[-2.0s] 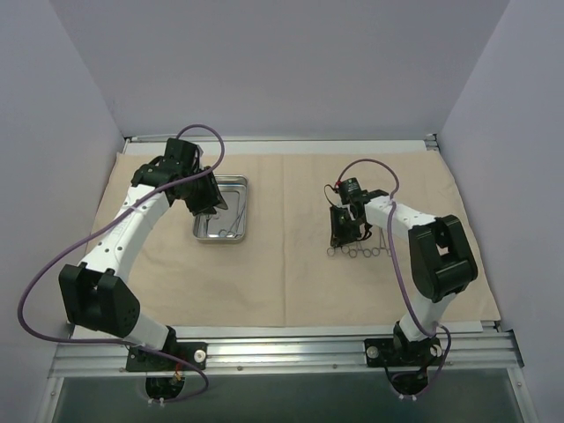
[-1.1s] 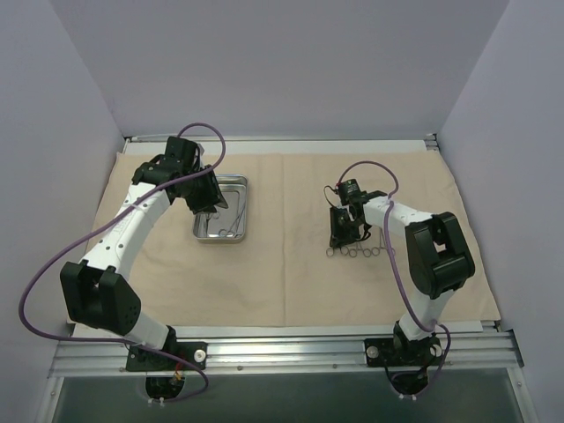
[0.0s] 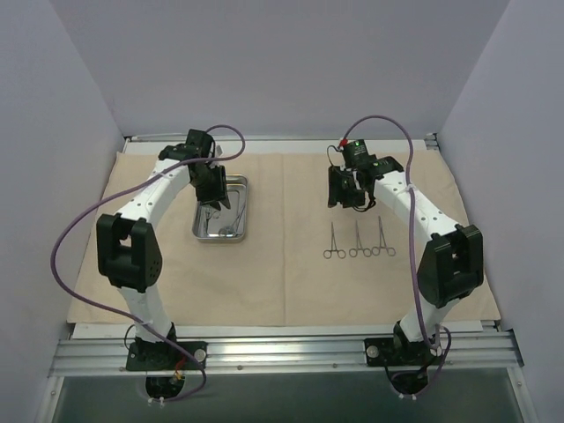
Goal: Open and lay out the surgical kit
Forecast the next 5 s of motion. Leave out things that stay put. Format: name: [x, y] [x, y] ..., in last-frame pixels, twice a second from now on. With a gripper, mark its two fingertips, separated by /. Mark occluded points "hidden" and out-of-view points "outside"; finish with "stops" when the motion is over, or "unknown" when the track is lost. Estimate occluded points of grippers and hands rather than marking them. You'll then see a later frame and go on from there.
robot's left gripper: [221, 209]/[229, 207] [212, 206]/[218, 205] [208, 209]/[215, 209] [209, 212]/[215, 212] [210, 216]/[216, 215] [212, 216]/[212, 216] [219, 211]/[219, 211] [217, 203]/[223, 202] [218, 197]/[226, 196] [219, 186]/[226, 185] [220, 187]/[224, 187]
robot's right gripper: [330, 206]/[344, 206] [330, 206]/[344, 206] [334, 206]/[348, 207] [333, 206]/[347, 207] [334, 206]/[348, 207] [335, 206]/[348, 207] [332, 205]/[346, 206] [321, 208]/[335, 209] [321, 213]/[335, 214] [319, 215]/[333, 216] [318, 221]/[332, 222]

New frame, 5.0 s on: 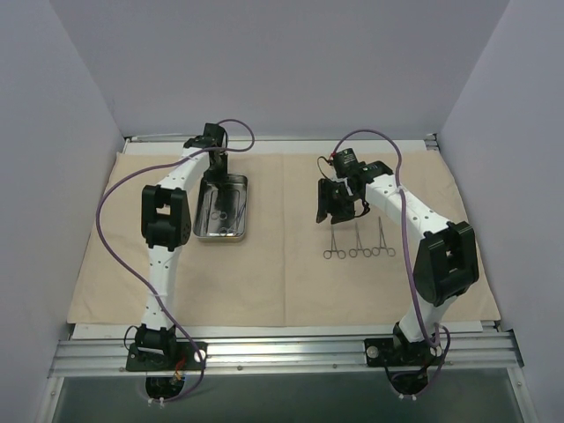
steel surgical scissors: [219, 204] [218, 203] [216, 198] [222, 197] [240, 206] [253, 213] [256, 212] [254, 215] [288, 214] [344, 213] [406, 231]
robot's left gripper: [220, 187]/[223, 187] [221, 187]/[221, 187] [217, 176]/[217, 176] [223, 172]/[223, 172] [244, 176]/[244, 176] [254, 179]/[254, 179] [256, 177]/[256, 177] [256, 179]/[256, 179] [234, 183]/[244, 175] [190, 200]/[214, 193] [180, 210]/[205, 202]
robot's right gripper: [318, 220]/[332, 222] [317, 221]/[331, 222] [314, 216]/[328, 217] [293, 203]/[309, 204] [266, 191]/[278, 191] [254, 195]/[258, 194] [249, 205]/[251, 205] [249, 206]/[249, 207] [253, 214]/[254, 214] [345, 204]/[350, 204] [405, 225]/[411, 225]

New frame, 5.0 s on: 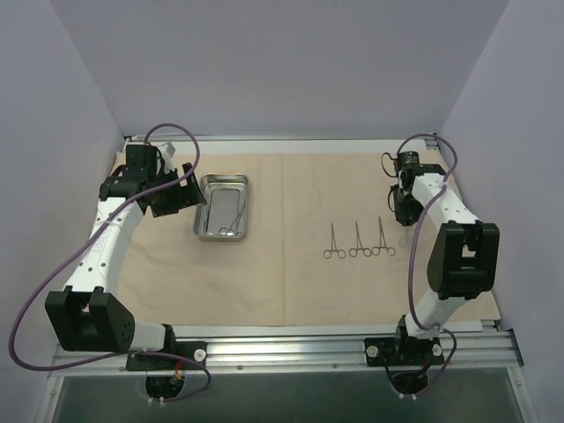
long steel forceps: [234, 221] [234, 221] [234, 221] [234, 221] [234, 221] [234, 221] [234, 221] [234, 221] [232, 221] [223, 220] [219, 219]
robot's left gripper: [180, 210]/[205, 202] [184, 211]/[209, 204] [184, 211]/[208, 204] [183, 212]/[208, 204] [187, 215]/[212, 208] [206, 213]/[223, 211] [220, 210]/[239, 213] [220, 213]/[240, 216] [218, 214]/[239, 217] [223, 218]/[226, 219] [225, 206]/[225, 206]
robot's right gripper: [405, 225]/[410, 224] [404, 231]/[409, 231] [399, 237]/[404, 236] [400, 236]/[405, 235] [398, 235]/[409, 233] [386, 206]/[405, 206] [368, 201]/[387, 202] [366, 200]/[385, 200] [365, 199]/[385, 200] [362, 196]/[382, 198] [352, 193]/[370, 195]

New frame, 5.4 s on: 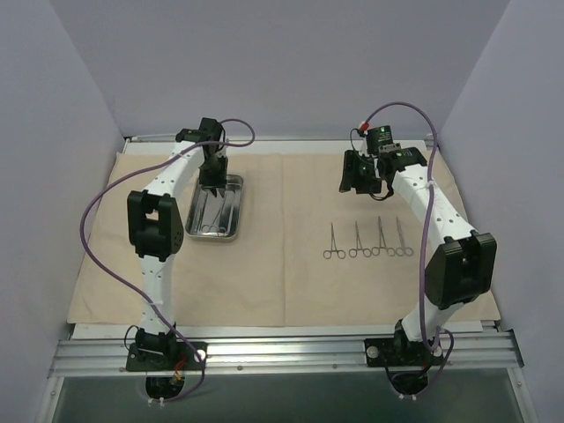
long steel forceps: [216, 219] [216, 219] [216, 219] [216, 219] [217, 219] [218, 215] [219, 209] [213, 194] [222, 189] [241, 189] [251, 192]
robot's left gripper: [218, 196]/[223, 196] [217, 225]/[220, 225] [217, 227]/[222, 227] [218, 230]/[227, 229] [223, 232]/[230, 231] [226, 233]/[226, 233] [230, 210]/[230, 210] [221, 198]/[221, 198] [229, 196]/[229, 196] [246, 202]/[246, 202] [254, 205]/[254, 205]
robot's right gripper: [341, 190]/[357, 191] [339, 199]/[355, 200] [338, 198]/[354, 200] [337, 199]/[353, 201] [337, 201]/[353, 203] [338, 202]/[353, 204] [337, 202]/[352, 204] [324, 200]/[337, 201] [302, 189]/[313, 192] [261, 175]/[272, 181] [249, 179]/[256, 185]

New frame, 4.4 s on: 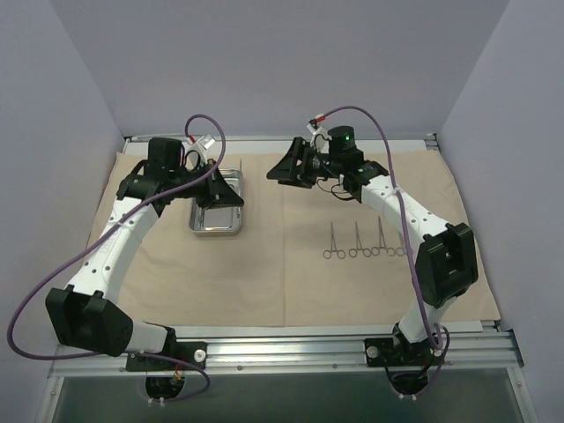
long steel forceps: [240, 189] [250, 192] [253, 192] [262, 203] [301, 223] [306, 246] [307, 243] stops
robot's left gripper: [244, 201]/[244, 201] [254, 205]/[254, 205] [256, 205]/[256, 205] [235, 210]/[246, 205] [202, 216]/[217, 211] [202, 220]/[218, 215] [204, 221]/[220, 216] [204, 222]/[219, 216] [201, 222]/[216, 216] [200, 220]/[215, 214] [198, 218]/[214, 212]
robot's right gripper: [267, 175]/[278, 181] [249, 178]/[257, 184] [241, 184]/[244, 188] [253, 200]/[256, 202] [300, 217]/[305, 218] [306, 238]/[311, 238] [306, 236]/[312, 236] [308, 235]/[313, 234] stops

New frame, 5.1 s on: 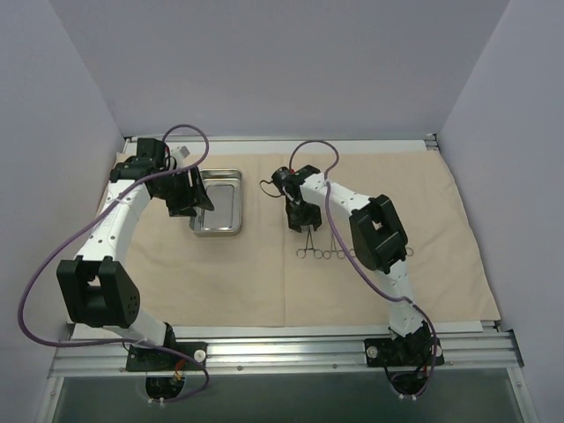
slim steel tweezers: [204, 209] [204, 209] [204, 209] [204, 209] [204, 209] [209, 208] [226, 204] [252, 201] [262, 200] [261, 203] [261, 211]
robot's left gripper: [197, 213]/[213, 207] [201, 204]/[212, 201] [202, 208]/[215, 209] [196, 212]/[208, 212] [202, 215]/[209, 215] [208, 214]/[209, 214] [230, 195]/[231, 195] [262, 200]/[263, 200] [262, 196]/[262, 195] [261, 199]/[262, 199] [259, 206]/[268, 196]
robot's right gripper: [300, 230]/[314, 228] [300, 187]/[316, 186] [319, 194]/[334, 194] [324, 193]/[339, 194] [322, 192]/[337, 194] [318, 193]/[334, 194] [288, 192]/[305, 194] [256, 203]/[268, 203] [260, 208]/[266, 208] [262, 212]/[265, 212] [261, 218]/[264, 218]

